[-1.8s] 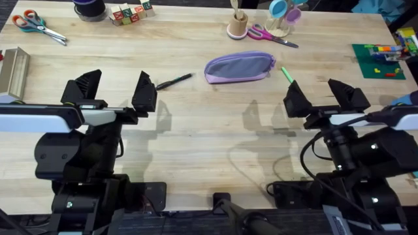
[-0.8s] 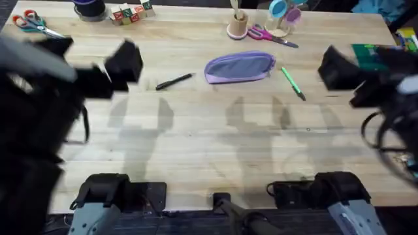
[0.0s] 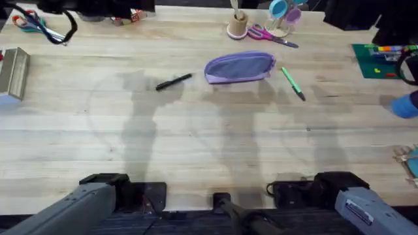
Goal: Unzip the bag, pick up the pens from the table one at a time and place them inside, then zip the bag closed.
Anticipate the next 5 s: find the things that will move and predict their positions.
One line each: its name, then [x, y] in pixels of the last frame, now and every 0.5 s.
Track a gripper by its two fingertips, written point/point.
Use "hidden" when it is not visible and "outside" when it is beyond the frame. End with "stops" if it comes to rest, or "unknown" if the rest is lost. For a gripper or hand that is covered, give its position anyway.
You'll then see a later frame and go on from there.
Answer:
robot's left gripper: outside/[147, 0] [152, 5]/[178, 33] [171, 5]/[187, 38] [172, 4]/[188, 37] [191, 27]/[200, 54] [210, 49]/[216, 72] [218, 56]/[221, 71] [219, 63]/[219, 63] stops
robot's right gripper: [333, 6]/[378, 6] [333, 5]/[378, 6] [333, 5]/[378, 6] [333, 5]/[378, 6] [333, 5]/[378, 6] [333, 5]/[378, 6] [333, 5]/[378, 6] [320, 23]/[364, 17] [298, 48]/[334, 24] [296, 53]/[330, 28] [289, 61]/[319, 40]

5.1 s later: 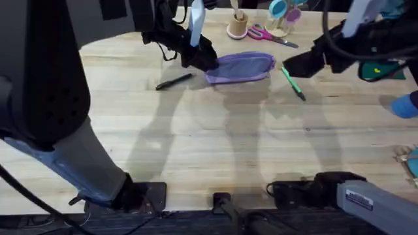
robot's right gripper: [286, 61]/[314, 42] [269, 68]/[290, 55] [263, 71]/[278, 62] [270, 65]/[270, 65] [272, 60]/[272, 60] [278, 55]/[278, 55] [268, 58]/[268, 58] [248, 55]/[248, 55] [223, 58]/[223, 58] [211, 59]/[211, 59] [212, 73]/[228, 54]

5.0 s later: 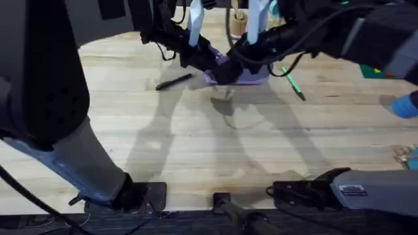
robot's left gripper: [218, 63]/[218, 63] [218, 63]/[218, 63] [216, 52]/[221, 75] [208, 53]/[216, 73] [182, 31]/[194, 51] stops
robot's right gripper: [212, 73]/[228, 54] [243, 75]/[263, 48] [247, 75]/[266, 45] [255, 53]/[259, 47] [254, 44]/[254, 44] [254, 46]/[254, 46] [251, 52]/[251, 52] [242, 66]/[242, 66] [242, 80]/[239, 56] [243, 81]/[240, 57] [249, 62]/[256, 33]

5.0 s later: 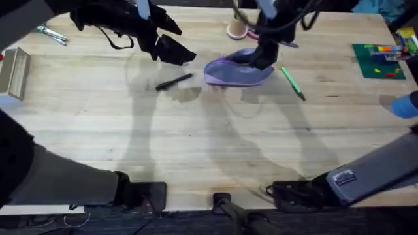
green pen: [293, 84] [293, 84] [293, 84] [293, 84] [293, 84] [293, 84] [293, 84] [295, 83] [302, 76] [312, 61] [309, 48]
robot's right gripper: [249, 62]/[256, 33] [282, 47]/[304, 20] [309, 51]/[341, 33] [308, 52]/[340, 35] [297, 63]/[323, 52] [286, 75]/[308, 68] [281, 80]/[303, 76] [290, 80]/[301, 78] [297, 81]/[297, 81] [310, 63]/[310, 63] [316, 36]/[316, 36]

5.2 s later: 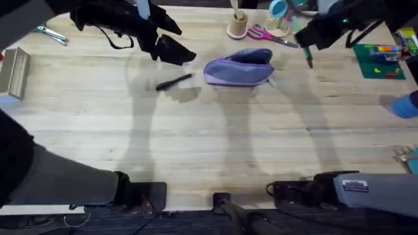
green pen: [303, 42] [263, 52] hidden hidden hidden hidden hidden hidden hidden [246, 64] [246, 64]
robot's left gripper: [182, 32]/[195, 52] [182, 32]/[195, 52] [182, 32]/[195, 52] [182, 32]/[195, 52] [182, 32]/[195, 52] [182, 32]/[195, 52] [175, 36]/[189, 56] [164, 45]/[180, 65] [161, 51]/[177, 73] [164, 52]/[178, 76] [166, 68]/[178, 89]
robot's right gripper: [298, 38]/[298, 38] [272, 58]/[272, 58] [267, 60]/[267, 60] [248, 62]/[248, 62] [236, 66]/[235, 62] [239, 80]/[231, 52] [238, 74]/[238, 45] [245, 59]/[260, 26] [249, 61]/[267, 29] stops

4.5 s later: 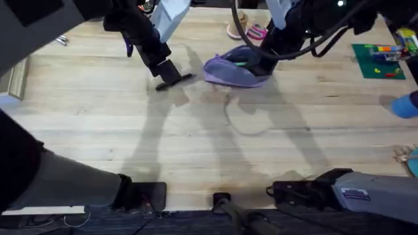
black pen: [174, 82] [174, 82] [174, 82] [174, 82] [174, 83] [178, 69] [196, 37] [223, 30] [239, 44] [255, 58] [256, 62]
robot's left gripper: [164, 52]/[178, 76] [166, 68]/[178, 89] [173, 75]/[184, 94] [174, 77]/[180, 88] [177, 83]/[178, 83] [182, 75]/[182, 75] [199, 22]/[199, 22] [243, 24]/[243, 24] [260, 34]/[260, 34] [258, 56]/[258, 56] [247, 66]/[248, 67]
robot's right gripper: [249, 61]/[267, 29] [249, 61]/[267, 29] [249, 61]/[267, 29] [249, 61]/[267, 29] [248, 61]/[267, 29] [257, 48]/[283, 13] [279, 36]/outside [281, 36]/outside [288, 32]/outside [293, 32]/outside [293, 32]/outside

